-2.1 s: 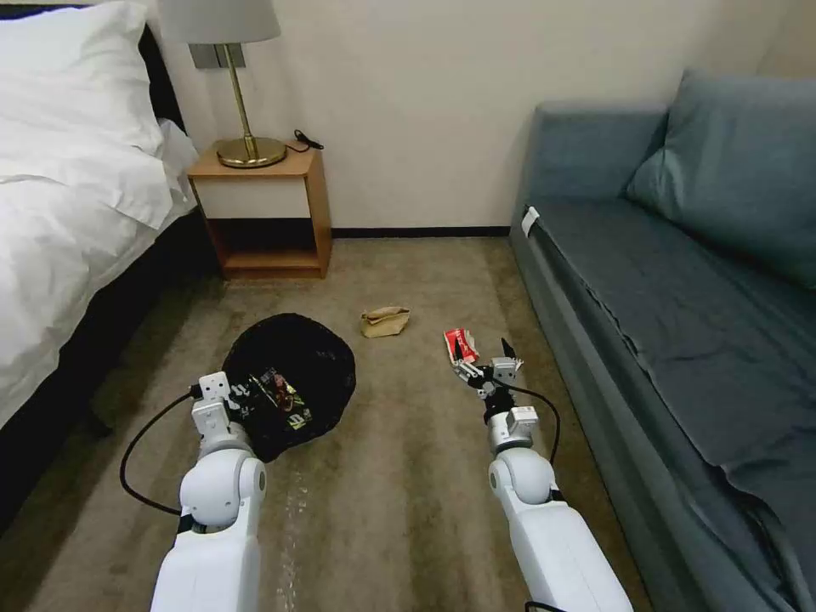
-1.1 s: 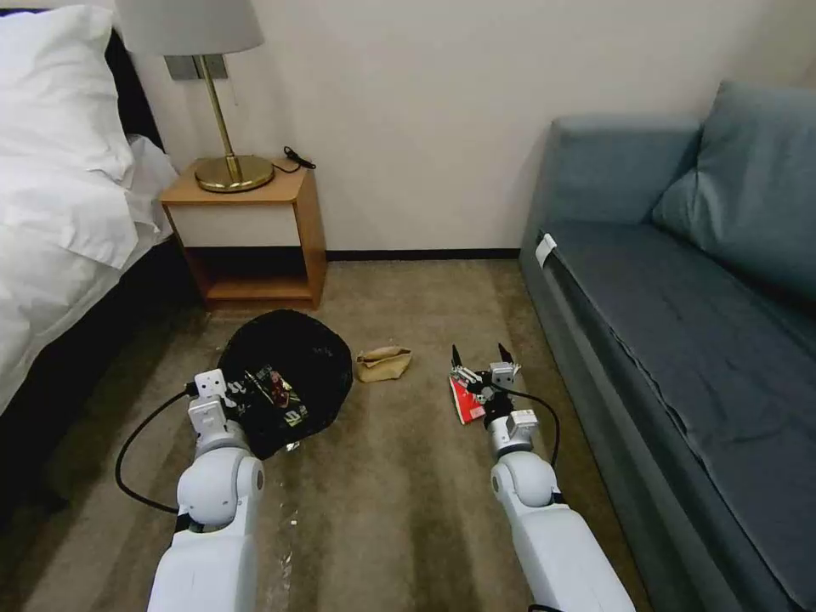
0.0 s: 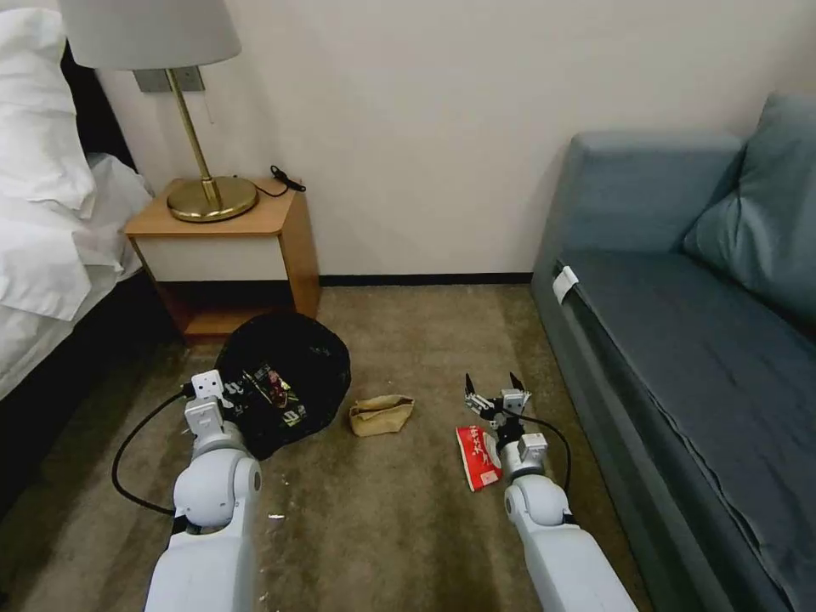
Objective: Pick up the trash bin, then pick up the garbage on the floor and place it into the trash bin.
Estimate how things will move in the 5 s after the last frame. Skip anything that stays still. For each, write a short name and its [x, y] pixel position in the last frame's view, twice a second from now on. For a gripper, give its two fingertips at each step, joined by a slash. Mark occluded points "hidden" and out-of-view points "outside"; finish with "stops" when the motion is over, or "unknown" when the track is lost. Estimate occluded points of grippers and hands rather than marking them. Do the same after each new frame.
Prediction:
trash bin with black liner: [282, 381] [284, 381] [287, 381] [287, 381] [285, 381] [283, 381] [285, 382] [297, 382] [309, 382] stops
crushed red paper cup: [479, 458] [479, 458] [479, 458] [479, 459] [477, 457] [478, 443] [454, 416] [398, 388] [342, 360] [313, 349] [326, 355]
robot's left gripper: [220, 378]/[221, 378] [221, 377]/[222, 377] [225, 376]/[226, 376] [223, 375]/[224, 375] [222, 375]/[223, 375] [217, 377]/[218, 376] [221, 376]/[222, 376] [226, 375]/[227, 374] [244, 375]/[245, 375] [256, 373]/[257, 373] [252, 372]/[253, 372]
robot's right gripper: [510, 377]/[468, 379] [498, 417]/[460, 422] [508, 432]/[471, 438] [498, 443]/[467, 450] [488, 443]/[476, 446] [484, 441]/[484, 441] [471, 352]/[471, 352] [363, 296]/[363, 296] [327, 313]/[326, 313] [321, 344]/[320, 344] [329, 347]/[308, 355]

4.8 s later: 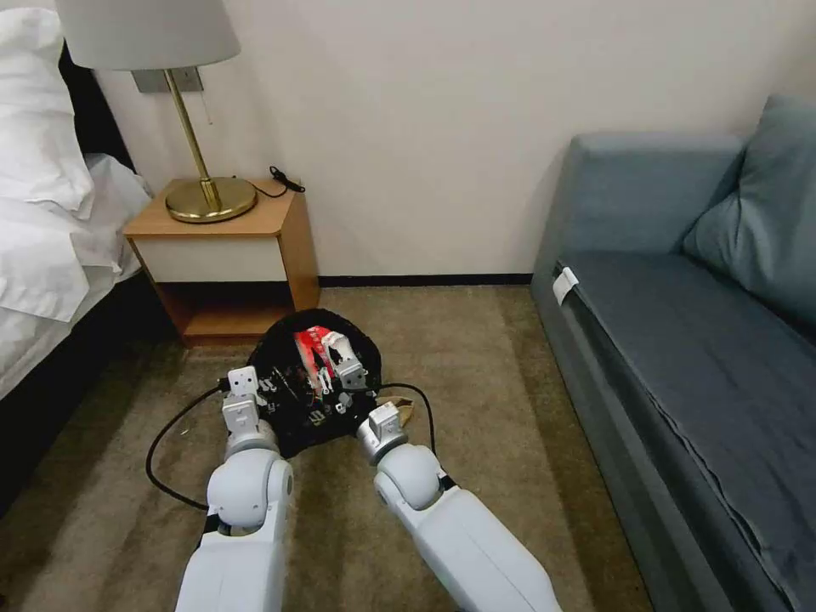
crushed red paper cup: [320, 357] [334, 352] [344, 351] [330, 343] [315, 354] [315, 356] [311, 361] [299, 385] stops
robot's right gripper: [325, 348]/[314, 352] [337, 343]/[300, 359] [344, 343]/[296, 365] [326, 328]/[284, 364] [321, 342]/[289, 385] [314, 347]/[295, 394] [311, 348]/[300, 398] [304, 360]/[308, 411] [341, 273]/[320, 319] [410, 352]/[395, 391] [400, 394]/[399, 436]

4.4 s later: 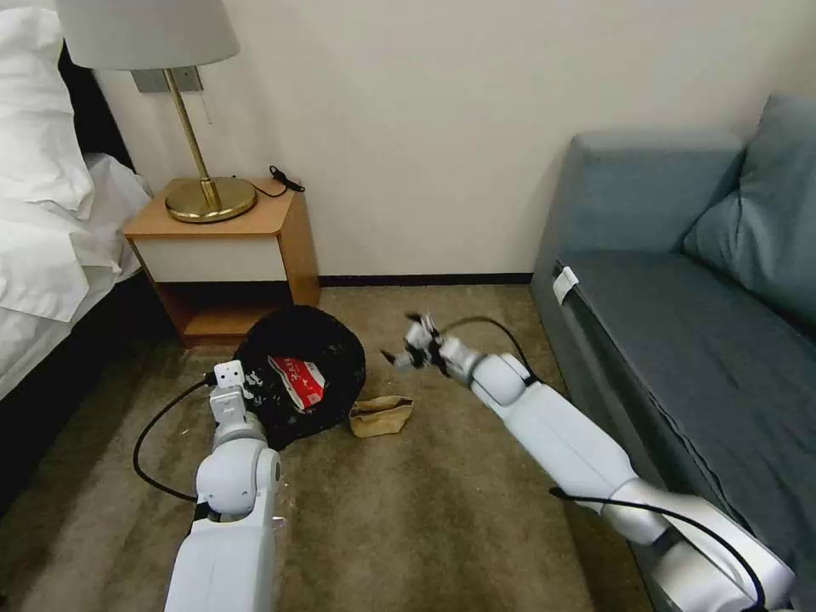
trash bin with black liner: [300, 375] [301, 378] [302, 382] [303, 385] [300, 391] [296, 397] [292, 403] [289, 404] [288, 403] [288, 401] [293, 395]
crushed red paper cup: [298, 381] [300, 384] [302, 387] [303, 390] [299, 395] [294, 399] [289, 404] [287, 405] [285, 405] [287, 403] [292, 397]
robot's left gripper: [238, 369]/[239, 368] [240, 372]/[241, 372] [239, 377]/[240, 376] [243, 379]/[244, 379] [235, 384]/[236, 383] [235, 388]/[236, 388] [227, 396]/[228, 395] [225, 398]/[226, 397] [223, 396]/[224, 396] [222, 393]/[223, 393] [229, 389]/[230, 389]
robot's right gripper: [408, 323]/[385, 359] [399, 396]/[398, 439] [409, 393]/[402, 432] [405, 384]/[394, 422] [406, 381]/[393, 417] [413, 392]/[399, 427] [411, 394]/[393, 426] [410, 410]/[392, 440] [401, 423]/[393, 437] [395, 439]/[395, 439] [380, 418]/[380, 418]

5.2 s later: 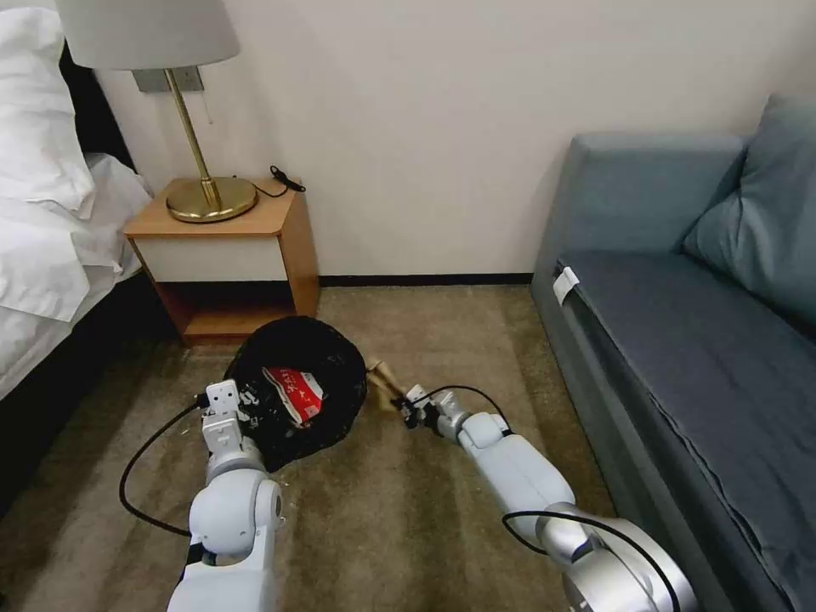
trash bin with black liner: [296, 391] [299, 388] [302, 386] [304, 384] [305, 383] [306, 382] [305, 380] [307, 375] [312, 370] [320, 369] [307, 369]
crushed red paper cup: [294, 394] [298, 392] [301, 389] [304, 387] [306, 387] [307, 386] [305, 383] [309, 378] [316, 374] [327, 372] [325, 375]
crumpled brown paper bag: [383, 385] [353, 334] [323, 283] [302, 268] [296, 305] [290, 345] [289, 383] [293, 379] [299, 374] [309, 372] [307, 376]
robot's left gripper: [231, 386]/[232, 385] [236, 383]/[237, 383] [239, 379]/[240, 379] [244, 376]/[245, 376] [243, 375]/[244, 375] [244, 374]/[245, 374] [243, 374]/[244, 374] [245, 369]/[246, 368] [253, 361]/[254, 360] [255, 362]/[256, 362] [243, 376]/[244, 376]
robot's right gripper: [392, 404]/[392, 404] [412, 319]/[411, 319] [352, 281]/[352, 281] [310, 298]/[309, 298] [305, 343]/[305, 343] [312, 362]/[306, 369] [323, 332]/[295, 363] [433, 253]/[385, 269] [514, 315]/[467, 316] [520, 327]/[473, 327] [523, 333]/[476, 334]

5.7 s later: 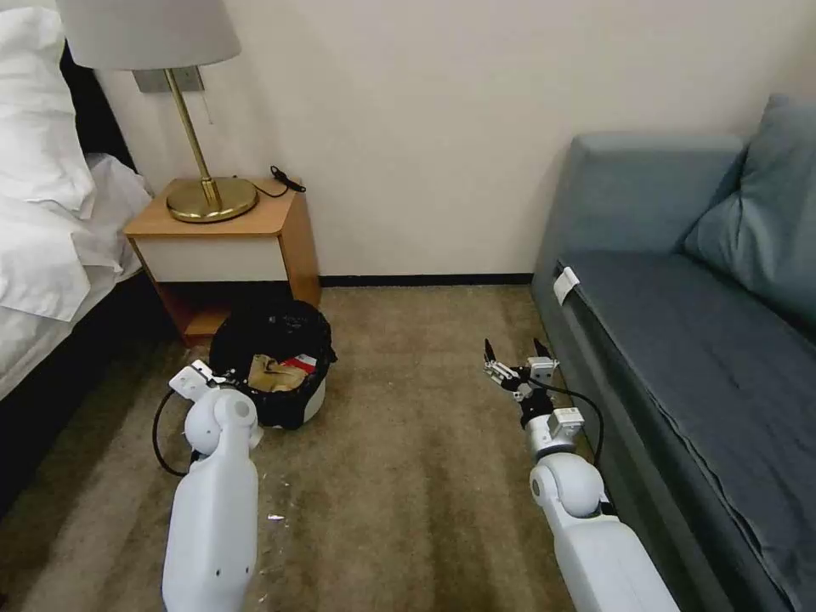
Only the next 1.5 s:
trash bin with black liner: [273, 365] [263, 374] [251, 375] [251, 375]
crumpled brown paper bag: [275, 376] [264, 384] [253, 386] hidden
robot's left gripper: [224, 380]/[225, 379] [214, 387]/[221, 379] [197, 394]/[224, 367] [223, 334]/[273, 328]
robot's right gripper: [534, 341]/[486, 343] [536, 350]/[489, 352] [532, 351]/[485, 353] [547, 352]/[499, 348]

